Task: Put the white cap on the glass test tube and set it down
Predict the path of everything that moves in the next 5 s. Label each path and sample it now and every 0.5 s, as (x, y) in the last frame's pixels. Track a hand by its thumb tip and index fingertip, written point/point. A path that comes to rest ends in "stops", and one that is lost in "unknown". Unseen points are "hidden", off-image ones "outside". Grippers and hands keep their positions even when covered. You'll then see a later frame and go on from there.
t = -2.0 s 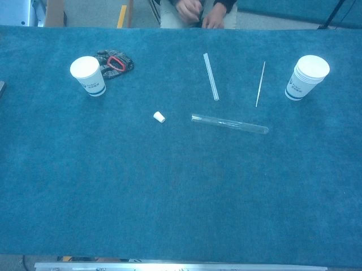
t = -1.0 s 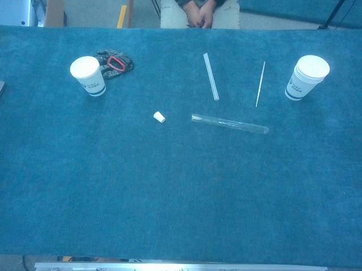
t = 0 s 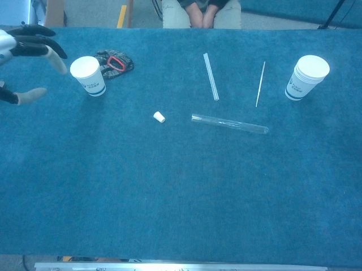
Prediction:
white cap: (159, 117) (159, 117) (159, 117) (159, 117) (159, 117) (159, 117) (159, 117) (159, 117) (161, 118) (163, 120) (166, 121)
left robot hand: (46, 90)/(65, 72) (87, 108)/(107, 87) (85, 108)/(105, 86) (101, 115)/(119, 95) (134, 108)/(136, 99) (153, 108)/(149, 105) (160, 111)/(153, 109) (160, 113)/(153, 112) (163, 116)/(157, 114) (166, 119)/(159, 117) (171, 123)/(164, 120)
right robot hand: outside outside (356, 72)/(343, 21) (360, 70)/(348, 18) (361, 70)/(354, 16) outside outside outside outside outside outside
human hand on the right: (204, 23)/(205, 30) (204, 22)/(204, 29) (204, 22)/(204, 29) (205, 22)/(203, 28) (206, 23)/(206, 29) (200, 22)/(206, 28) (199, 17)/(202, 25) (197, 16)/(202, 25) (196, 16)/(201, 25) (197, 17)/(201, 27) (199, 23)/(205, 28)

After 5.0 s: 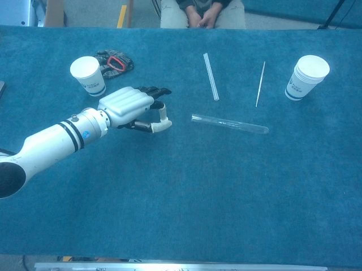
glass test tube: (230, 124) (230, 124) (230, 124) (230, 124) (230, 124) (230, 124) (230, 124) (230, 124) (228, 124) (226, 122) (227, 109)
left robot hand: (171, 123)/(164, 120) (174, 123)/(167, 120) (166, 113)/(160, 108) (115, 101)/(124, 70) (62, 90)/(81, 49) (59, 99)/(81, 56) (67, 109)/(90, 67) (67, 112)/(91, 72) (66, 113)/(89, 73) stops
right robot hand: outside outside outside outside (295, 89)/(281, 70) (252, 111)/(242, 94) (240, 121)/(234, 107) (231, 129)/(225, 117) (226, 129)/(222, 119) (224, 126)/(219, 119) (225, 112)/(220, 106)
human hand on the right: (199, 23)/(205, 28) (191, 21)/(201, 28) (189, 21)/(200, 28) (191, 22)/(201, 28) (194, 23)/(203, 28) (194, 23)/(203, 28) (194, 23)/(203, 28) (195, 20)/(201, 27) (192, 20)/(200, 27) stops

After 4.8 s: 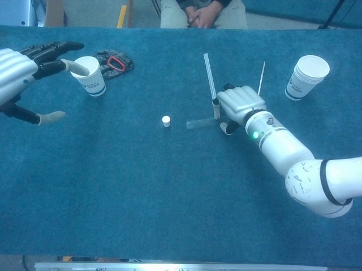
white cap: (166, 121) (166, 121) (166, 121) (166, 121) (166, 121) (166, 121) (166, 121) (166, 122) (166, 122) (162, 119) (130, 98)
glass test tube: (224, 121) (232, 90) (258, 48) (283, 24) (289, 27) (290, 29) (292, 29) (294, 29) (295, 30) (294, 30) (272, 40)
left robot hand: (66, 114)/(88, 74) (65, 111)/(87, 72) (90, 116)/(111, 84) (126, 123)/(143, 100) (146, 124)/(161, 108) (158, 124)/(169, 111) (161, 124)/(169, 114) (162, 124)/(168, 117) (163, 124)/(169, 118) (159, 121)/(165, 114) (127, 100)/(132, 94)
right robot hand: (222, 124)/(217, 119) (230, 94)/(224, 88) (257, 53)/(251, 44) (284, 29)/(277, 20) (290, 32)/(283, 24) (291, 35)/(284, 27) (293, 35)/(286, 26) (295, 34)/(288, 26) (296, 35)/(289, 27) (295, 36)/(288, 27) (272, 46)/(266, 38)
human hand on the right: (190, 20)/(200, 28) (194, 21)/(201, 28) (196, 22)/(202, 28) (196, 22)/(203, 28) stops

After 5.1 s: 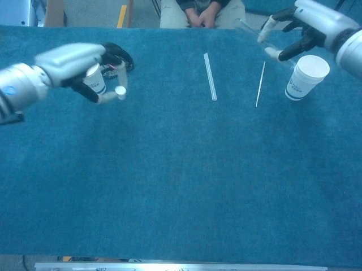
white cap: (120, 93) (81, 57) (68, 34) (73, 22) (85, 13) (96, 8) (106, 8) (115, 11) (120, 14) (123, 16) (124, 16)
glass test tube: (265, 43) (218, 57) (189, 65) (181, 67) (171, 60) (160, 56) (151, 56) (148, 56) stops
left robot hand: (118, 94)/(123, 88) (76, 57)/(84, 50) (62, 34)/(71, 26) (66, 20)/(75, 12) (79, 11)/(85, 4) (90, 6)/(96, 0) (101, 6)/(106, 0) (110, 9)/(114, 1) (115, 14)/(119, 5) (118, 17)/(122, 6) (119, 21)/(121, 7)
right robot hand: (266, 49)/(259, 41) (222, 63)/(215, 56) (194, 72)/(187, 64) (185, 74)/(179, 66) (175, 68)/(169, 59) (163, 64)/(159, 55) (154, 63)/(150, 55) (150, 62)/(147, 55) (150, 61)/(147, 53) (150, 60)/(146, 52) (148, 59)/(144, 52)

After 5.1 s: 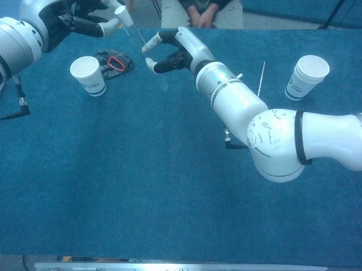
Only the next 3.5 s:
white cap: (124, 16) (119, 19) (121, 27) (138, 65) (145, 100) (139, 130) (138, 138) (136, 136)
glass test tube: (145, 55) (147, 54) (155, 54) (178, 76) (185, 99) (175, 120) (172, 122) (171, 119)
left robot hand: (119, 21)/(121, 7) (118, 28)/(127, 12) (102, 32)/(113, 11) (69, 21)/(79, 3) (42, 13)/(52, 0) (28, 10)/(39, 0) (28, 14)/(39, 0) (15, 23)/(26, 0)
right robot hand: (147, 59)/(143, 52) (149, 58)/(146, 51) (157, 59)/(153, 53) (178, 80)/(173, 73) (184, 102)/(179, 97) (175, 124)/(170, 118) (176, 127)/(165, 113) (211, 90)/(196, 68)
human hand on the left: (200, 19)/(198, 27) (200, 19)/(198, 27) (200, 19)/(198, 27) (200, 19)/(198, 27) (201, 19)/(198, 27) (206, 21)/(205, 28) stops
human hand on the right: (200, 21)/(202, 28) (200, 21)/(202, 28) (200, 21)/(202, 28) (200, 21)/(202, 28) (201, 21)/(203, 28) (209, 22)/(210, 29) outside outside

